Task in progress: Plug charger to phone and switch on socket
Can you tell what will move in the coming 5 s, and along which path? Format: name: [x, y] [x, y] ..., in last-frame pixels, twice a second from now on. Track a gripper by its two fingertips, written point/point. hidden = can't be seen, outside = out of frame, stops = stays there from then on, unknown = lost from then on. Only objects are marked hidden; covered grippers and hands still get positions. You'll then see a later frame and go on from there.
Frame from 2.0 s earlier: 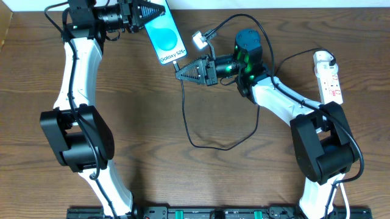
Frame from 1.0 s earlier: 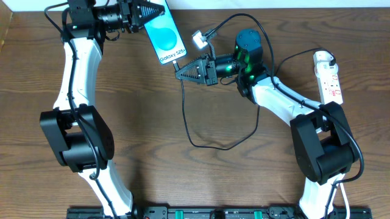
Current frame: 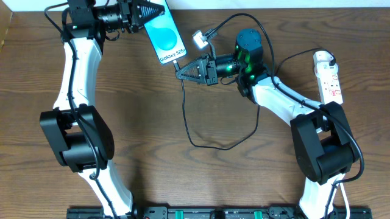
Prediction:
blue-screen Galaxy smartphone: [163, 31] [163, 31] [162, 30] [163, 30] [161, 30] [154, 31] [153, 32] [176, 51] [196, 73] [211, 85] [221, 91]
black charging cable: [243, 102] [243, 102] [243, 101] [243, 101] [242, 101] [239, 99] [239, 99] [248, 108] [257, 117] [264, 122] [270, 124]
robot's left gripper: [165, 12]/[166, 12] [165, 12]/[165, 12] [165, 12]/[165, 12] [166, 12]/[167, 11] [170, 13]/[170, 13] [156, 12]/[156, 12] [154, 12]/[154, 12] [177, 34]/[177, 34] [200, 58]/[201, 57] [220, 76]/[220, 75] [227, 81]/[228, 81]
robot's right gripper: [178, 74]/[178, 74] [177, 74]/[177, 74] [177, 72]/[177, 72] [177, 71]/[177, 71] [176, 68]/[179, 63] [199, 51]/[203, 49] [232, 73]/[244, 86] [248, 82]/[264, 94] [265, 63]/[288, 78] [268, 60]/[294, 75] [268, 61]/[294, 77]

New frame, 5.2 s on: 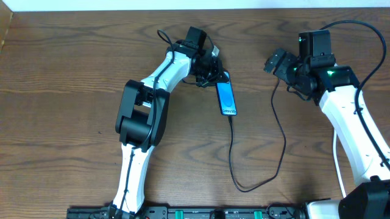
blue-screen Galaxy smartphone: [225, 93] [226, 97] [230, 100] [230, 100] [229, 100] [227, 99] [223, 95] stops
robot's left gripper: [226, 82]/[227, 81] [228, 86]/[229, 86] [231, 89]/[234, 88] [229, 90]/[235, 87] [223, 90]/[238, 85] [214, 86]/[232, 81] [194, 79]/[214, 74] [173, 68]/[195, 65] [132, 40]/[161, 36] [126, 41]/[161, 37] [126, 41]/[161, 37]
robot's right gripper: [268, 61]/[294, 77] [268, 62]/[294, 77] [268, 62]/[294, 78] [268, 62]/[294, 78] [268, 62]/[294, 78] [269, 62]/[294, 77] [269, 63]/[295, 78] [270, 64]/[296, 78] [271, 64]/[298, 79] [267, 63]/[295, 74] [305, 61]/[334, 72]

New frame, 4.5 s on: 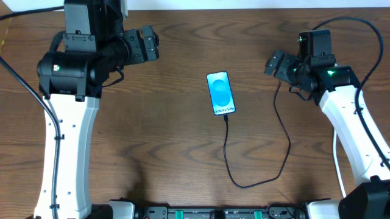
robot's right gripper: [267, 63]/[295, 74] [305, 61]/[334, 72] [367, 57]/outside [343, 65]/[366, 71] [326, 67]/[345, 72] [317, 68]/[337, 72] [316, 71]/[337, 76] [317, 69]/[337, 76] [314, 68]/[334, 75] [313, 69]/[333, 75] [316, 67]/[334, 77]

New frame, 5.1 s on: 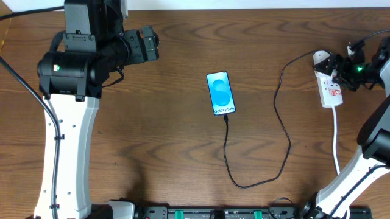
robot's left gripper: [126, 41]/[161, 37] [126, 41]/[161, 37] [126, 41]/[161, 37] [126, 41]/[161, 37] [126, 41]/[161, 37] [123, 41]/[159, 38] [122, 50]/[158, 47] [116, 65]/[152, 63] [107, 79]/[144, 79] [97, 102]/[133, 100] [100, 117]/[133, 113]
robot's right gripper: [317, 67]/[334, 79] [333, 71]/[351, 85] [345, 51]/[372, 62] stops

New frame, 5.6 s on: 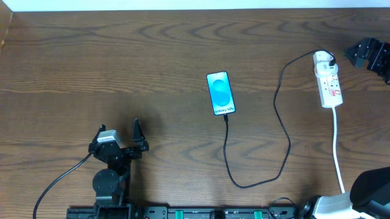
robot's right gripper: [347, 50]/[374, 61] [347, 50]/[374, 61] [347, 50]/[374, 61] [347, 50]/[374, 61] [347, 50]/[374, 61] [344, 56]/[373, 66] [293, 85]/[319, 89] [289, 114]/[318, 114] [292, 119]/[322, 120] [292, 126]/[322, 127] [294, 123]/[326, 124]

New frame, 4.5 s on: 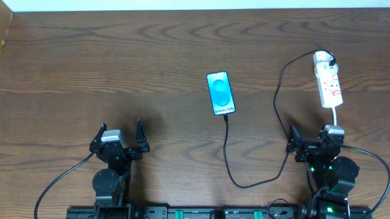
robot's right gripper: [292, 126]/[322, 127] [294, 123]/[326, 124] [298, 121]/[331, 121] stops

